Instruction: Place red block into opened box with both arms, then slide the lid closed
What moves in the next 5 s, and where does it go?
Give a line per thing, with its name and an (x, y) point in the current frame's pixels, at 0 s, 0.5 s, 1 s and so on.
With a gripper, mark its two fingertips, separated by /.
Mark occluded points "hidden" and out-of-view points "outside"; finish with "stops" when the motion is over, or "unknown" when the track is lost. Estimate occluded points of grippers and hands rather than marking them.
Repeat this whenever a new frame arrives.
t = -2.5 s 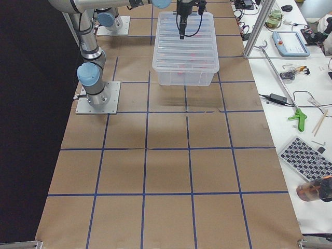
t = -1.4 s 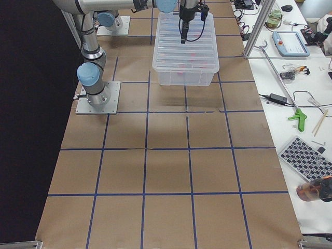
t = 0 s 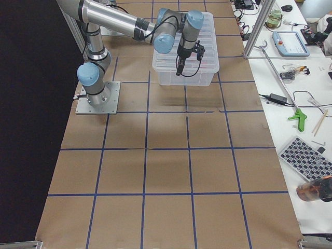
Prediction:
clear plastic box lid: (186, 40) (186, 41) (186, 42) (187, 43) (187, 45) (187, 48) (187, 52) (187, 55) (187, 57) (186, 60) (186, 63)
robot's right gripper: (179, 64)/(178, 75) (176, 67)/(175, 78) (178, 69)/(177, 80) (179, 72)/(180, 84) (179, 75)/(181, 87) (180, 79)/(181, 90) (180, 82)/(182, 94) (179, 86)/(181, 98) (179, 90)/(181, 103) (178, 94)/(180, 107) (179, 94)/(181, 107)

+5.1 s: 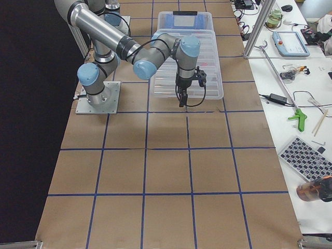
robot's left gripper: outside (194, 4)/(183, 4) (194, 14)/(184, 13) (193, 18)/(182, 17) (190, 22)/(181, 21) (188, 22)/(184, 22) (187, 12)/(183, 12) (184, 2)/(180, 2) (185, 6)/(181, 6) (186, 14)/(181, 14) (184, 23)/(180, 23)
robot's right gripper: (180, 93)/(181, 106) (187, 77)/(188, 89) (188, 48)/(187, 59) (185, 31)/(183, 41) (183, 29)/(181, 39) stops

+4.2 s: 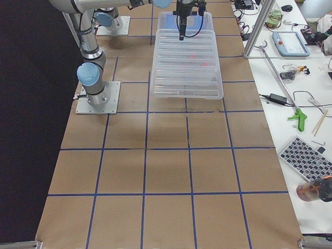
robot's left gripper: (186, 10)/(182, 10) (185, 18)/(181, 18) (183, 28)/(179, 28) (183, 36)/(179, 36) (183, 38)/(179, 38) (187, 31)/(176, 31) (182, 11)/(171, 10) (179, 1)/outside outside outside outside
robot's right gripper: (182, 30)/(181, 40) (182, 30)/(181, 40) (182, 30)/(181, 40) (182, 30)/(181, 40) (182, 30)/(181, 40) (182, 30)/(181, 40) (182, 30)/(181, 40) (182, 30)/(181, 41) (184, 37)/(185, 48) (187, 56)/(187, 68) (185, 80)/(186, 93)

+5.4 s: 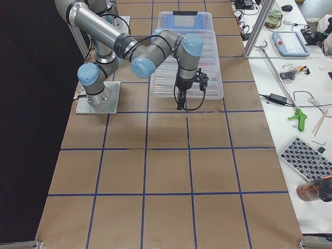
clear plastic box lid: (186, 63) (186, 63) (186, 63) (186, 62) (187, 61) (187, 59) (188, 57) (188, 54) (188, 52) (187, 50) (187, 48)
robot's right gripper: (179, 97)/(178, 110) (174, 105)/(172, 118) (174, 104)/(171, 117) (174, 101)/(171, 115) (176, 98)/(172, 112) (177, 95)/(174, 108) (178, 91)/(175, 104) (178, 89)/(175, 101) (178, 86)/(176, 98) (177, 84)/(175, 96) (176, 80)/(173, 91)

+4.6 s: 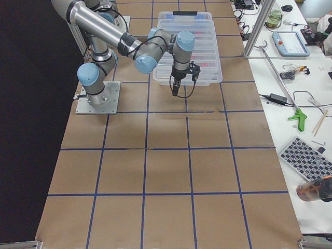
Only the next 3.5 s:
clear plastic box lid: (187, 50) (186, 48) (186, 46) (186, 44) (186, 42) stops
robot's right gripper: (177, 83)/(174, 95) (176, 79)/(173, 91) (176, 78)/(173, 90) (176, 76)/(173, 88) (175, 73)/(173, 85) (175, 72)/(172, 83) (177, 68)/(175, 80) (184, 57)/(181, 69)

